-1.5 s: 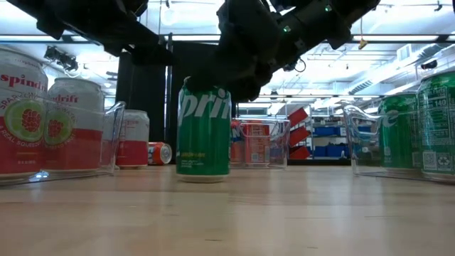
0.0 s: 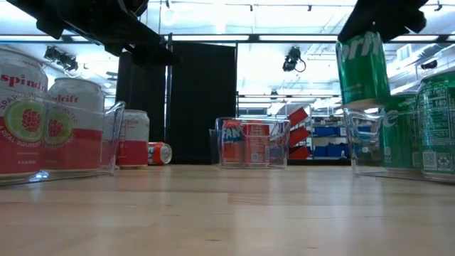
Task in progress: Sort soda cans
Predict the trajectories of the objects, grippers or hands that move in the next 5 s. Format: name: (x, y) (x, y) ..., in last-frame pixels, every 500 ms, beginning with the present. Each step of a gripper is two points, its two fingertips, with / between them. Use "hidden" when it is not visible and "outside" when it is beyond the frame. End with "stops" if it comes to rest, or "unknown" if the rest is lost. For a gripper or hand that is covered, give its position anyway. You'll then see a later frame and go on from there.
green Sprite can: (363, 70) (368, 100) (372, 130) (381, 132) (390, 132) (393, 133) (395, 134) (395, 134) (391, 134) (373, 137) (357, 140)
green Sprite can: (449, 127) (448, 127) (446, 127) (446, 127) (446, 127) (444, 128) (440, 129) (440, 129) (434, 130) (403, 134) (378, 138)
green Sprite can: (403, 134) (406, 134) (409, 134) (411, 134) hidden hidden hidden hidden hidden (444, 135) (409, 139)
clear plastic bin: (416, 141) (415, 141) (413, 141) (414, 141) (414, 141) (417, 142) (419, 142) (419, 142) (417, 142) (404, 143) (388, 143)
robot's left gripper: (181, 59)/(160, 39) (181, 59)/(160, 39) (181, 59)/(160, 39) (181, 59)/(160, 39) (181, 59)/(160, 38) (180, 60)/(159, 41) (180, 61)/(158, 42) (180, 62)/(159, 42) (180, 62)/(159, 42) (179, 61)/(157, 37) (185, 48)/(164, 20)
robot's right gripper: (342, 42)/(355, 53) (347, 75)/(363, 81) (347, 107)/(366, 107) (345, 101)/(364, 100) (347, 70)/(349, 74) (339, 121)/(339, 121) (323, 86)/(323, 86) outside outside outside (421, 149)/(421, 149)

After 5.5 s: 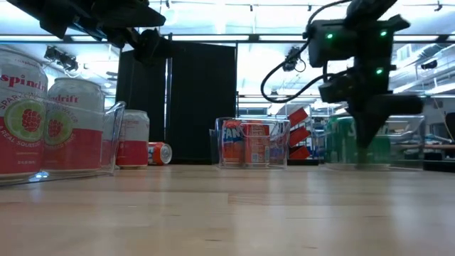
white and pink Spindrift can: (132, 139) (132, 139) (132, 139) (132, 139) (132, 139) (132, 139) (132, 139) (134, 124) (125, 74) (77, 51) (48, 38)
robot's left gripper: (184, 49)/(164, 20) (181, 58)/(166, 33) (167, 45)/(162, 33) (153, 45)/(152, 23) (137, 86)/(142, 76) (130, 113)/(137, 107) (132, 127)/(136, 123) (140, 114)/(141, 111) (131, 61)/(134, 53) (99, 23)/(109, 4) (13, 31)/(25, 11)
robot's right gripper: (365, 147)/(365, 147) (330, 139)/(330, 139) (300, 99)/(300, 99) (297, 96)/(297, 96) (292, 92)/(292, 92) stops

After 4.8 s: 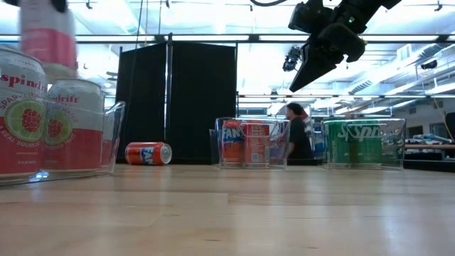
white and pink Spindrift can: (99, 139) (99, 139) (99, 139) (99, 139) (99, 139) (99, 139) (99, 139) (99, 139) (99, 139) (95, 111) (92, 83)
robot's left gripper: (49, 32)/(62, 14) outside outside outside outside outside (68, 72)/(82, 62) (88, 87)/(100, 83) (92, 112)/(101, 110) (90, 126)/(100, 122) (89, 103)/(94, 100)

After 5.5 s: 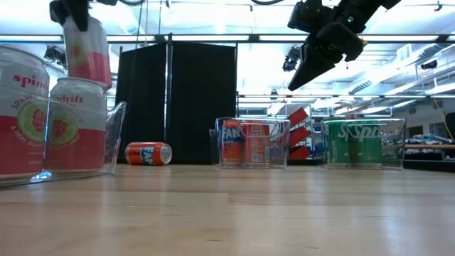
white and pink Spindrift can: (88, 55) (60, 91) hidden hidden hidden hidden hidden hidden hidden hidden hidden
orange Fanta can: (149, 154) (149, 154) (149, 154) (149, 154) (149, 154) (149, 154) (151, 154) (158, 154) (165, 154) (179, 154) (197, 154)
robot's left gripper: (82, 48)/(85, 34) (35, 70)/(24, 58) (28, 104)/(15, 98) (18, 107)/outside (17, 83)/outside (103, 62)/(101, 61) (149, 95)/(149, 95) (142, 128)/(142, 128) (141, 153)/(141, 153) (164, 157)/(164, 157) (202, 149)/(202, 149)
robot's right gripper: (291, 89)/(291, 89) (291, 89)/(291, 89) (291, 89)/(291, 89) (291, 89)/(291, 89) (290, 88)/(290, 88) (275, 74)/(275, 74) (259, 68)/(259, 68) (253, 59)/(253, 59) (253, 54)/(253, 54) (254, 50)/(254, 50) (254, 49)/(254, 49)

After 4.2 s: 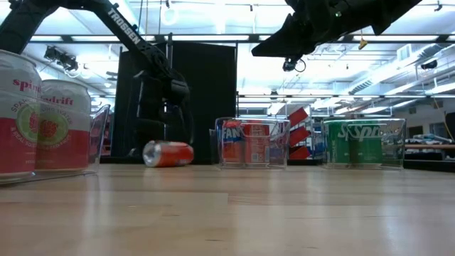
orange Fanta can: (168, 154) (186, 154) (204, 154) (219, 154) (218, 154) (218, 154) (221, 154) (221, 147) (207, 110) (221, 80) (236, 111)
robot's left gripper: (143, 158)/(143, 158) (181, 155)/(181, 155) (206, 148)/(206, 148) (213, 150)/(213, 150) (200, 105)/(200, 105) (171, 63)/(171, 63) (161, 73)/(161, 73) (159, 78)/(159, 78) (159, 78)/(159, 78) (159, 77)/(159, 77) (173, 56)/(173, 56)
robot's right gripper: (254, 53)/(254, 53) (254, 49)/(254, 49) (254, 48)/(254, 48) (261, 51)/(261, 52) (258, 40)/(259, 49) (220, 56)/(231, 74) (190, 115)/(217, 125) (192, 158)/(220, 159) (174, 84)/(194, 90) (207, 67)/(227, 67) (222, 93)/(239, 92)

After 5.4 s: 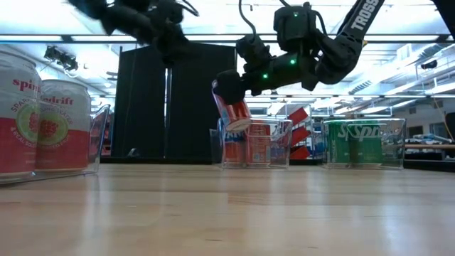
robot's left gripper: (204, 55)/(204, 55) (216, 69)/(219, 60) (218, 84)/(224, 74) (214, 88)/(221, 79) (213, 87)/(219, 77) (208, 79)/(212, 71) (210, 76)/(211, 74) (213, 77)/(220, 66) (212, 90)/(220, 79) (212, 97)/(220, 86) (209, 87)/(215, 77)

